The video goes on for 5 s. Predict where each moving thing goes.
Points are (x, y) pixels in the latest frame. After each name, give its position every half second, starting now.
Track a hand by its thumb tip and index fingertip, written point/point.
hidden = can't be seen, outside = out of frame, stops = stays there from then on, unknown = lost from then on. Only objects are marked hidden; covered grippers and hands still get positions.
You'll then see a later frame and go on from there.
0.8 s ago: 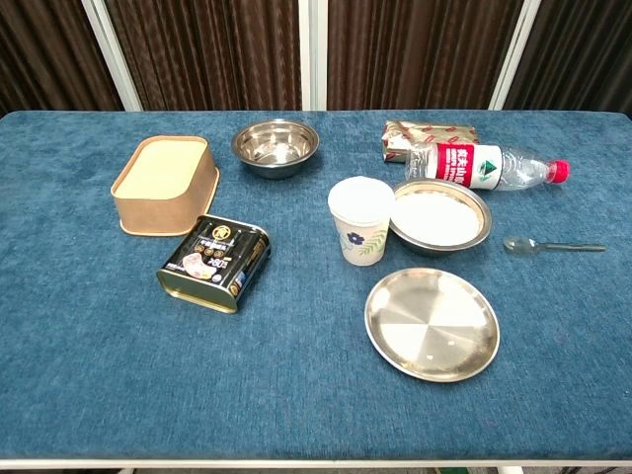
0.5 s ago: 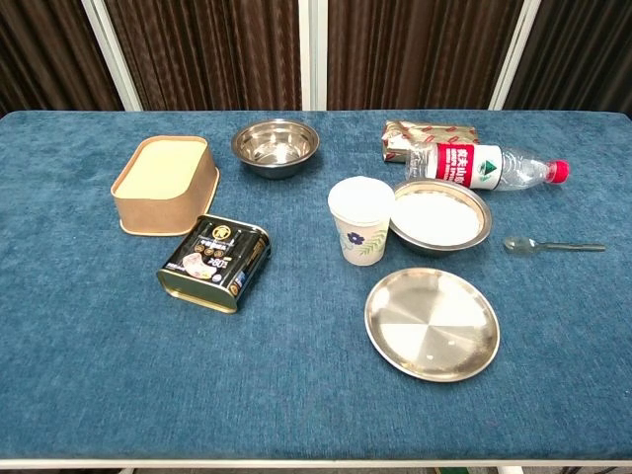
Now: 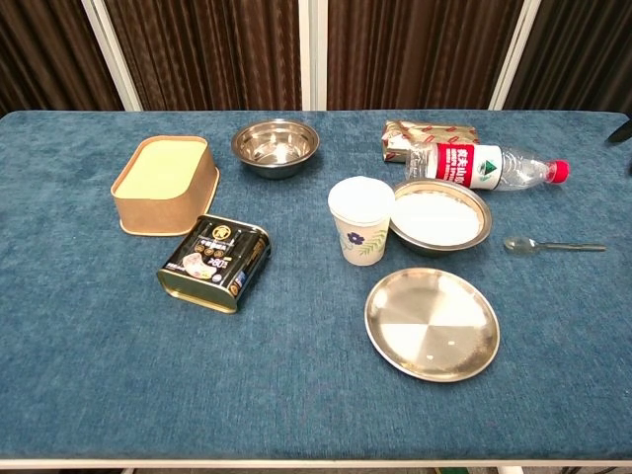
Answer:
clear plastic spoon: (551, 246) (551, 246) (551, 246) (551, 246) (549, 246) (559, 229) (531, 197) (484, 194) (453, 209) (453, 209) (468, 196)
five-fingered robot hand: (630, 193)/(630, 173) (575, 250)/(564, 226) (572, 252)/(571, 236) (567, 254)/(574, 243) (561, 255)/(571, 244) (576, 236)/(587, 223) (550, 197)/(559, 183) (505, 187)/(504, 175) (477, 197)/(467, 188) (477, 202)/(475, 193) (496, 195)/(504, 185)

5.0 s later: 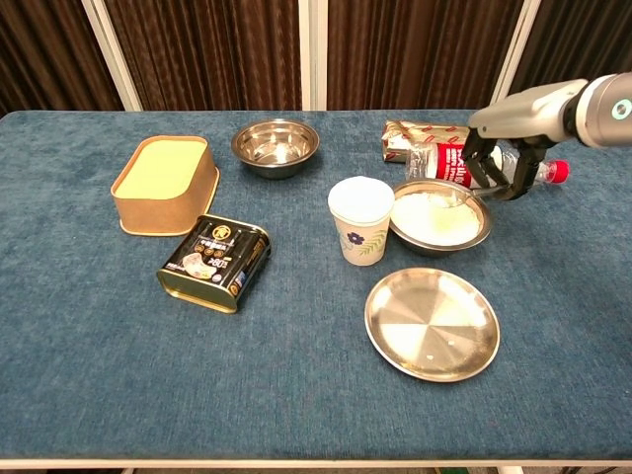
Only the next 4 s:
clear plastic spoon: (468, 196) (442, 166) (403, 173) (378, 175) (383, 170) (396, 155) (395, 151) (439, 171) (477, 243)
five-fingered robot hand: (496, 195)/(504, 185) (471, 167)/(482, 155) (432, 166)/(439, 152) (414, 159)/(407, 148) (414, 155)/(402, 144) (422, 137)/(410, 126) (420, 132)/(410, 121) (471, 168)/(462, 154) (509, 257)/(493, 237)

